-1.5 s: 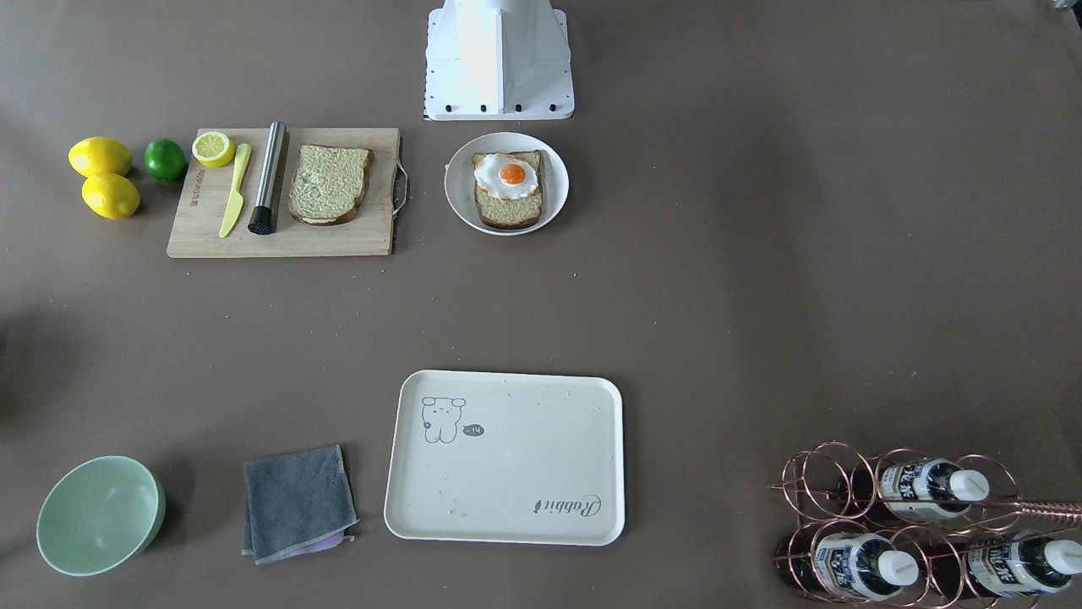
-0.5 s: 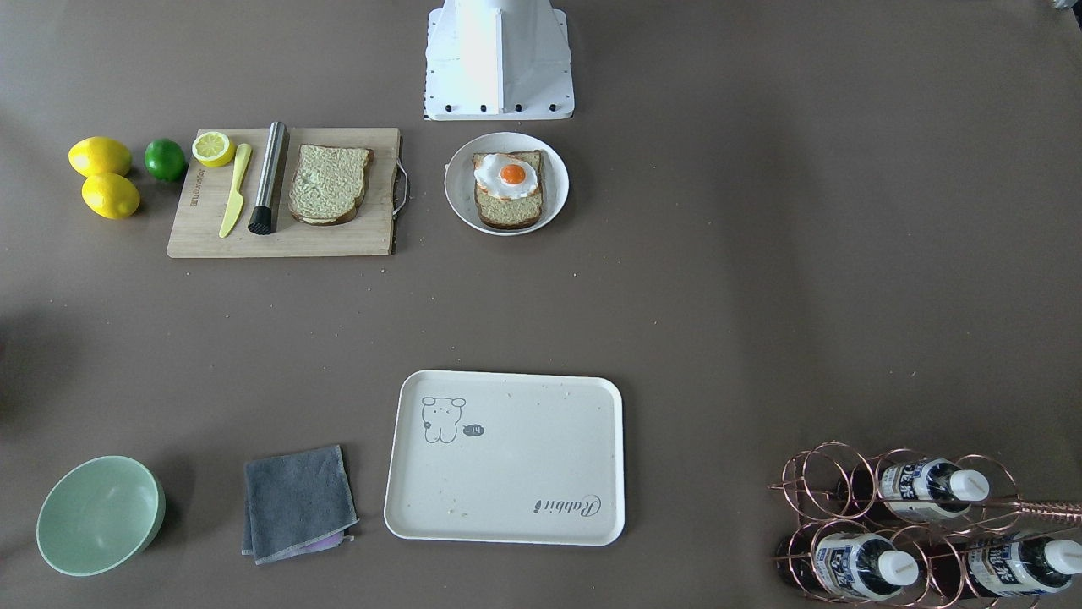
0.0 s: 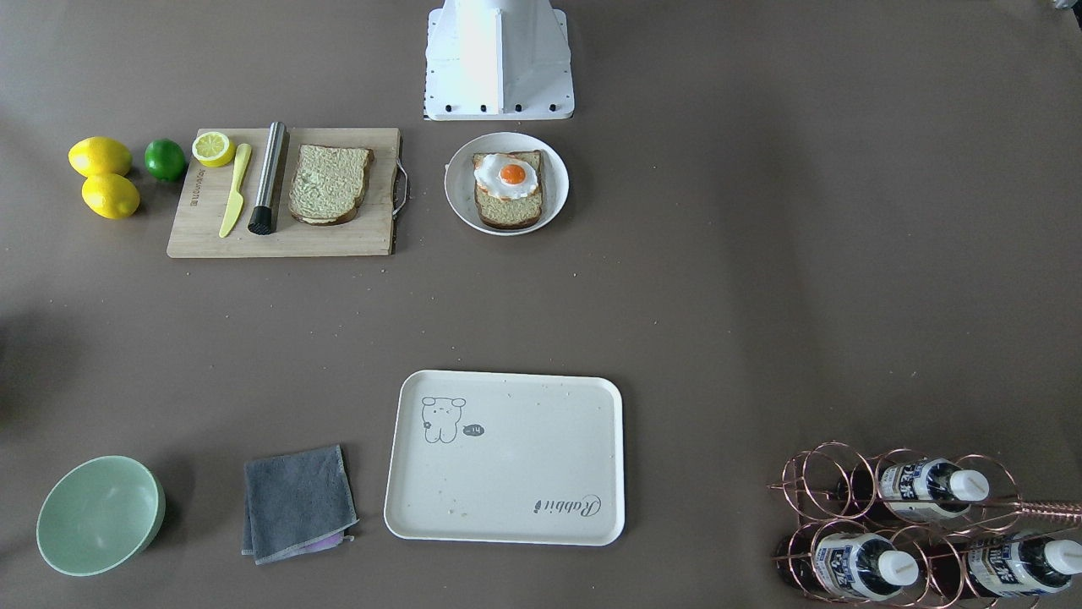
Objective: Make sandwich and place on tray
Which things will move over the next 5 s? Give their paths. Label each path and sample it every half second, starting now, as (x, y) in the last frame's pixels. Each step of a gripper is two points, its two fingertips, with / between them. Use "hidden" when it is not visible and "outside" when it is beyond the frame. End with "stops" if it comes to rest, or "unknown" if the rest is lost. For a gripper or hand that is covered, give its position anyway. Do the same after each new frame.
robot's left gripper: outside outside outside outside outside outside outside outside outside outside outside/(1026, 249)

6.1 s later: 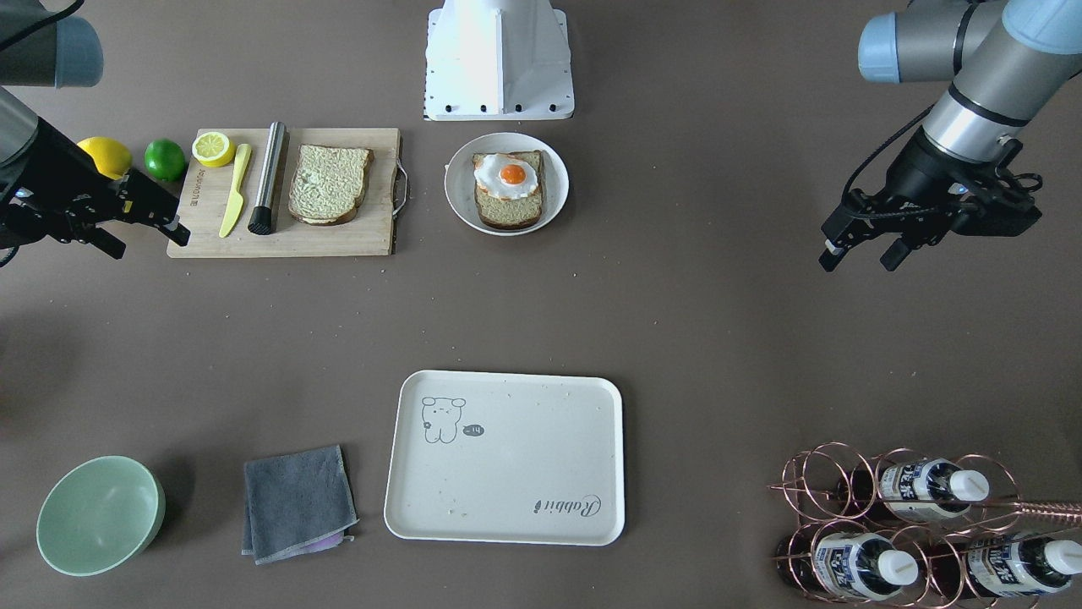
plain bread slice: (330, 183) (330, 183) (330, 183) (330, 183) (330, 183) (330, 183) (332, 183) (346, 181) (389, 175) (432, 170) (475, 163)
robot's left gripper: (883, 267)/(826, 267) (844, 267)/(787, 268) (841, 268)/(784, 269) (841, 268)/(784, 268) (842, 269)/(785, 270) (842, 269)/(785, 270) (842, 269)/(785, 270) (843, 269)/(786, 270) (842, 270)/(785, 272) stops
robot's right gripper: (188, 241)/(127, 254) (292, 207)/(236, 218) (313, 186)/(265, 196) (314, 182)/(275, 190) (319, 181)/(282, 188) (321, 181)/(284, 188) (321, 184)/(287, 190) (307, 190)/(303, 190) (318, 182)/(315, 183) (362, 167)/(360, 168) (449, 164)/(447, 165)

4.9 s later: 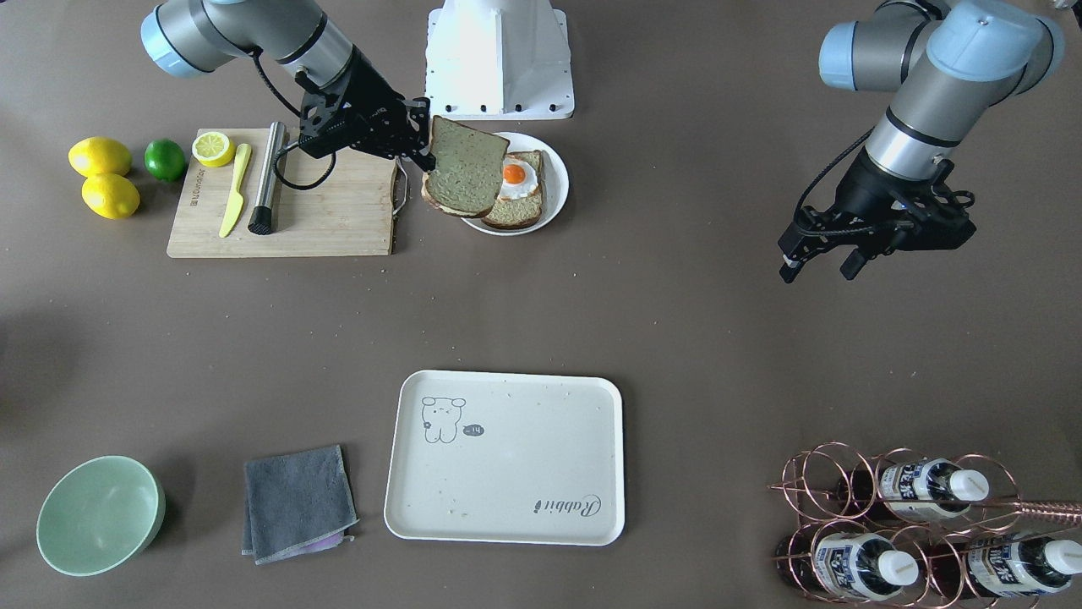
plain bread slice: (463, 166) (502, 158) (503, 166) (503, 170) (502, 172) (501, 173) (500, 174) (500, 174) (500, 174) (498, 176) (493, 179)
robot's left gripper: (843, 276)/(787, 278) (845, 278)/(788, 281) (845, 278)/(789, 281) (844, 279)/(787, 282) (835, 281)/(778, 283) (742, 265)/(688, 266) (650, 225)/(600, 225) (606, 195)/(561, 193) (583, 185)/(557, 184) (576, 185)/(555, 184) (560, 186)/(559, 186)
robot's right gripper: (429, 167)/(427, 168) (472, 157)/(470, 157) (477, 165)/(475, 166) (478, 170)/(470, 173) (490, 163)/(447, 178) (452, 183)/(400, 195) (379, 217)/(325, 224) (333, 235)/(278, 241) (322, 240)/(265, 246) stops

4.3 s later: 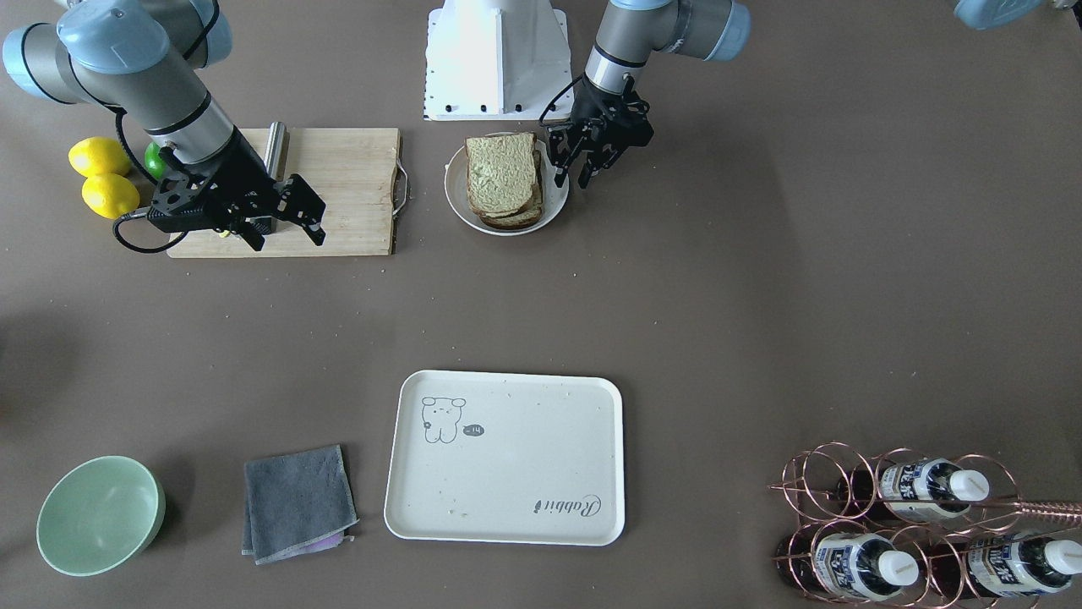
plain bread slice: (500, 174) (496, 178) (491, 181) (491, 235) (496, 328) (498, 379) (500, 415) (502, 452) stops
round white plate: (506, 183) (502, 186) (499, 190) (500, 244) (504, 336) (508, 387) (511, 423) (514, 458) stops
bread slice with fried egg: (507, 188) (504, 191) (500, 195) (501, 248) (505, 339) (507, 388) (510, 422) (512, 457) stops
robot's left gripper: (581, 185)/(557, 184) (570, 186)/(552, 185) (558, 183)/(557, 183) (560, 213)/(559, 213) (562, 307)/(561, 307) (559, 393)/(557, 393) (558, 409)/(556, 410) (571, 414)/(567, 417) (610, 392)/(580, 405) (683, 330)/(639, 342) (840, 287)/(779, 291)
robot's right gripper: (321, 242)/(265, 248) (321, 244)/(265, 249) (321, 245)/(265, 250) (323, 242)/(266, 248) (319, 243)/(263, 250) (318, 245)/(261, 253) (316, 245)/(260, 253) (315, 245)/(258, 252) (318, 243)/(261, 250) (296, 252)/(237, 258) (167, 282)/(92, 286)

